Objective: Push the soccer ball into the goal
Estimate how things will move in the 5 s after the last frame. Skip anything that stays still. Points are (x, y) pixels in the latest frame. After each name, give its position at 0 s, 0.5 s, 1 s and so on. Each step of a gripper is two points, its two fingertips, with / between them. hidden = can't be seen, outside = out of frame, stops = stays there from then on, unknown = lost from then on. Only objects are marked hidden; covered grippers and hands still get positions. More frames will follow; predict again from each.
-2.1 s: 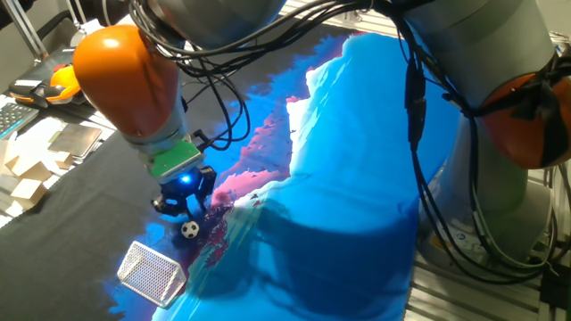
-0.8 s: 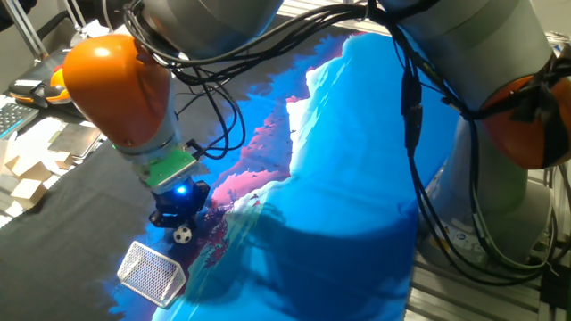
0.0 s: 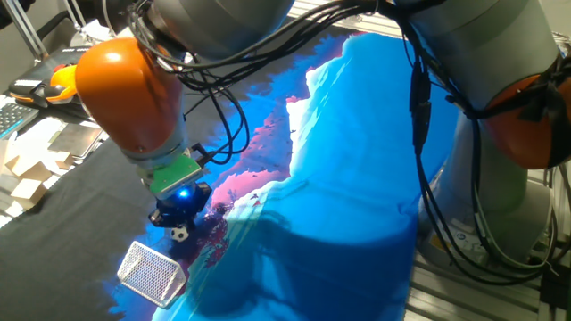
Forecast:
small black and white soccer ball: (179, 233) (180, 229) (180, 231) (176, 232) (171, 232) (169, 235) (165, 240) (162, 245) (159, 250) stops
gripper: (190, 226)/(190, 226) (189, 219)/(189, 219) (185, 219)/(185, 219) (183, 225)/(183, 225) (182, 227)/(182, 227) (181, 226)/(181, 226) (176, 230)/(176, 230) (173, 235)/(173, 235) stops

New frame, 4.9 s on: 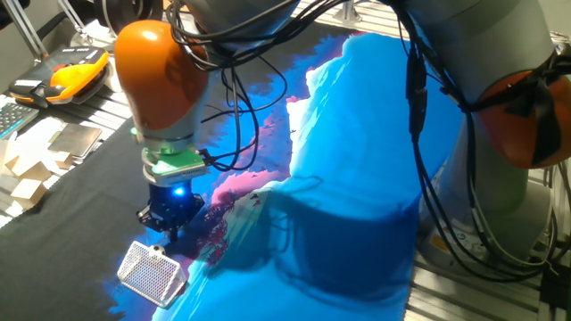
gripper: (172, 238)/(172, 238) (172, 238)/(172, 238) (173, 236)/(173, 236) (174, 236)/(174, 236) (171, 239)/(171, 239) (167, 243)/(167, 243) (166, 246)/(166, 246) (165, 249)/(165, 249) (167, 242)/(167, 242) (165, 244)/(165, 244) (162, 244)/(162, 244)

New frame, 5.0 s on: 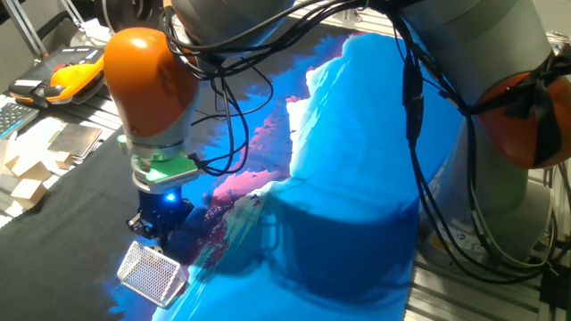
small black and white soccer ball: (154, 254) (152, 256) (148, 259) stops
gripper: (162, 244)/(162, 244) (160, 245)/(160, 245) (159, 248)/(159, 248) (160, 249)/(160, 249) (160, 252)/(160, 252) (159, 254)/(159, 254) (159, 255)/(159, 255) (162, 249)/(162, 249) (169, 238)/(169, 238) (182, 225)/(182, 225) (192, 213)/(192, 213)

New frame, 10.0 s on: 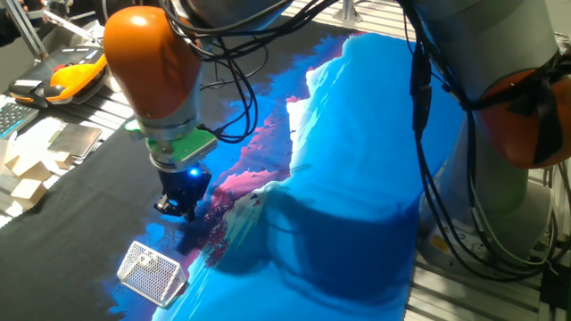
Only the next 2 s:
gripper: (189, 218)/(189, 218) (188, 205)/(194, 200) (197, 174)/(205, 165) (216, 142)/(217, 140) (227, 129)/(227, 129)

